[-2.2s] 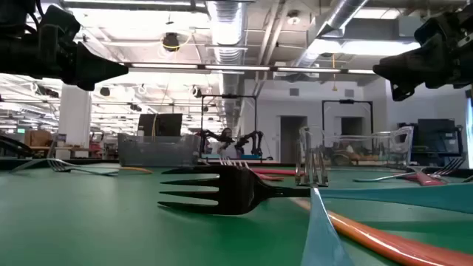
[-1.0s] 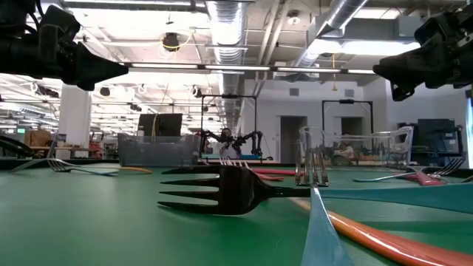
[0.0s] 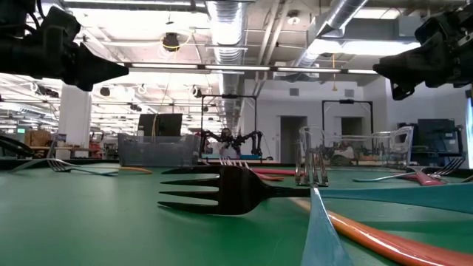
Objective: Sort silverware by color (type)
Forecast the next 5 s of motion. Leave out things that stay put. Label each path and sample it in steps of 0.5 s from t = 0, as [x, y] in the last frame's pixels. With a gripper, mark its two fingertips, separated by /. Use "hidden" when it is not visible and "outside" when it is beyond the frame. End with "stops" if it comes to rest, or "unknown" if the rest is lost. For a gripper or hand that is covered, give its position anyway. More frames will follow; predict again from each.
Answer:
robot's left gripper: [127, 71]/[127, 71] [126, 60]/[126, 60] [128, 73]/[128, 71] [136, 67]/[137, 64] [145, 87]/[146, 85] [146, 85]/[147, 83] [144, 89]/[146, 87] [141, 88]/[144, 86] [146, 84]/[147, 80] [145, 86]/[147, 82] [144, 88]/[147, 84]
robot's right gripper: [382, 56]/[374, 63] outside/[384, 9] [364, 51]/[365, 58] [342, 70]/[345, 74] [324, 96]/[328, 97] [289, 97]/[296, 100] [271, 145]/[278, 146] [276, 166]/[278, 164] [274, 165]/[276, 162] [254, 152]/[256, 152] [257, 180]/[259, 178]

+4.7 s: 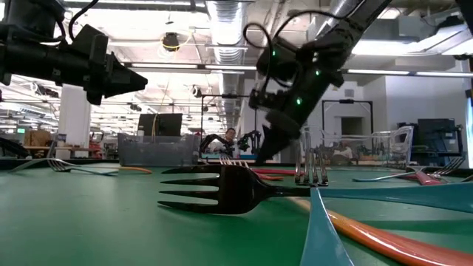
pink-handled fork: [265, 170] [278, 167] [299, 135] [307, 117] [351, 107] [352, 145] [353, 167] stops
pink-handled fork: [247, 171] [254, 170] [268, 158] [276, 176] [276, 176] [276, 176] [276, 176] [276, 176] [276, 176] [281, 176] [281, 176]
orange-handled fork: [255, 174] [262, 173] [280, 160] [319, 181] stops
black fork with teal handle: hidden hidden [238, 157] [253, 173] [253, 173] [253, 173] [253, 173] [253, 173] [253, 173] [259, 172] [269, 143]
robot's left gripper: [145, 86]/[147, 82] [143, 88]/[146, 85] [141, 90]/[145, 86] [140, 96]/[144, 92] [139, 100]/[143, 96] [138, 108]/[141, 105] [152, 87]/[153, 81] [202, 91]/[204, 86] [220, 82]/[223, 78] [219, 88]/[222, 85] [234, 76]/[234, 71]
robot's right gripper: [253, 169]/[256, 167] [268, 176]/[268, 175] [290, 134]/[291, 133] [309, 118]/[309, 116] [352, 110]/[352, 109] [344, 122]/[345, 119] [318, 101]/[321, 102] [339, 102]/[341, 101] [279, 125]/[278, 126] [286, 184]/[283, 181] [269, 147]/[269, 147]

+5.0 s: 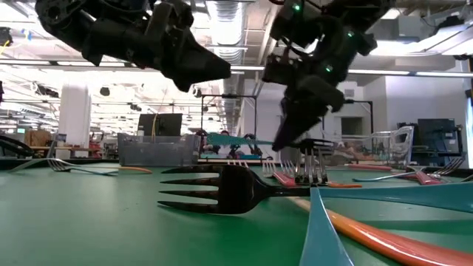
orange-handled fork: [321, 181] [321, 181] [321, 181] [321, 181] [321, 181] [321, 181] [321, 181] [321, 181] [321, 181] [321, 179] [319, 171]
black fork with teal handle: [269, 143] [257, 123] [257, 121] [243, 116] [180, 99] [161, 124] [157, 150] [158, 159] stops
robot's left gripper: [234, 76]/[234, 71] [249, 121]/[250, 121] [249, 121]/[249, 121] [239, 125]/[239, 125] [169, 99]/[169, 99] [153, 119]/[153, 119] [154, 133]/[157, 134] [191, 71]/[193, 67] [216, 44]/[219, 40] [198, 78]/[201, 78] [199, 89]/[202, 89]
robot's right gripper: [269, 147]/[269, 147] [258, 129]/[258, 129] [259, 128]/[259, 128] [254, 123]/[254, 123] [255, 82]/[261, 84] [273, 92]/[279, 89] [318, 105]/[324, 99] [357, 104]/[364, 99] [334, 135]/[344, 141] [302, 168]/[315, 170] [301, 186]/[311, 185]

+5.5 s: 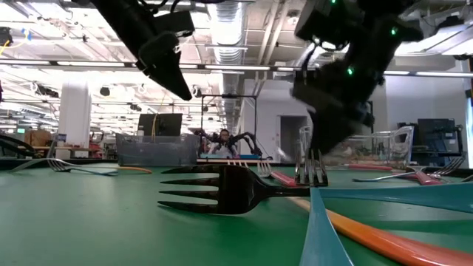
orange-handled fork: [316, 163] [304, 142] [288, 130] [277, 125] [270, 123] [163, 78] hidden hidden hidden hidden hidden
robot's left gripper: [186, 99]/[189, 99] [211, 96]/[213, 89] [233, 95]/[239, 89] [234, 99]/[238, 96] [235, 93]/[236, 93] [161, 52]/[161, 52] [10, 7]/[10, 7] outside outside outside [103, 50]/[99, 40]
robot's right gripper: [308, 156]/[310, 156] [286, 108]/[287, 108] [262, 120]/[263, 120] [250, 112]/[251, 111] [252, 104]/[253, 103] [255, 72]/[263, 74] [255, 86]/[264, 89] [257, 87]/[265, 89] [257, 92]/[266, 94] [262, 90]/[271, 92] [294, 78]/[299, 78]

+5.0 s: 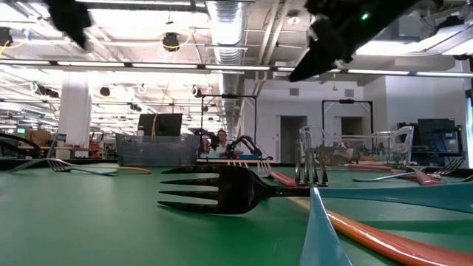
pink-handled fork: [423, 177] [423, 177] [423, 177] [423, 177] [423, 177] [422, 177] [422, 177] [423, 177] [418, 144] [404, 113] [361, 117]
blue-handled silver fork: [409, 174] [409, 174] [409, 174] [409, 174] [409, 174] [409, 174] [402, 174] [385, 174] [355, 175] [329, 177] [327, 176]
pink-handled utensil: [415, 176] [415, 176] [415, 176] [415, 176] [415, 176] [415, 176] [411, 176] [401, 176] stops
robot's left gripper: [103, 50]/[99, 40] [223, 27]/[226, 16] [237, 57]/[242, 50] [231, 67]/[237, 61] [227, 73]/[233, 69] [225, 75]/[232, 71] [223, 76]/[230, 74] [221, 80]/[227, 79] [215, 88]/[221, 88] [216, 87]/[223, 86] [213, 92]/[220, 91]
robot's right gripper: [294, 78]/[299, 78] [363, 83]/[366, 86] [426, 127]/[426, 128] [426, 162]/[437, 159] [421, 184]/[430, 181] [411, 159]/[430, 158] [411, 178]/[434, 177] [411, 188]/[425, 185] [407, 136]/[411, 136] [388, 112]/[389, 110] [362, 121]/[362, 118]

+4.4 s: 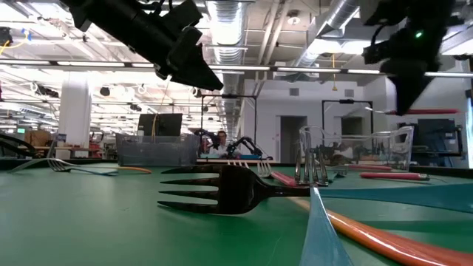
pink-handled fork: [413, 112] [369, 117] [353, 135] [343, 157] [341, 162] stops
robot's left gripper: [215, 88]/[221, 88] [215, 89]/[222, 88] [206, 101]/[213, 100] [199, 104]/[206, 104] [181, 32]/[187, 26] [194, 82]/[201, 77] [200, 88]/[206, 83] stops
robot's right gripper: [400, 115]/[402, 114] [363, 117]/[363, 114] [361, 126]/[367, 119] [327, 116]/[335, 119] [329, 110]/[330, 118] [306, 153]/[315, 157] [322, 177]/[337, 179] [328, 160]/[344, 162] [334, 179]/[352, 181] [331, 181]/[344, 181] [332, 178]/[345, 179]

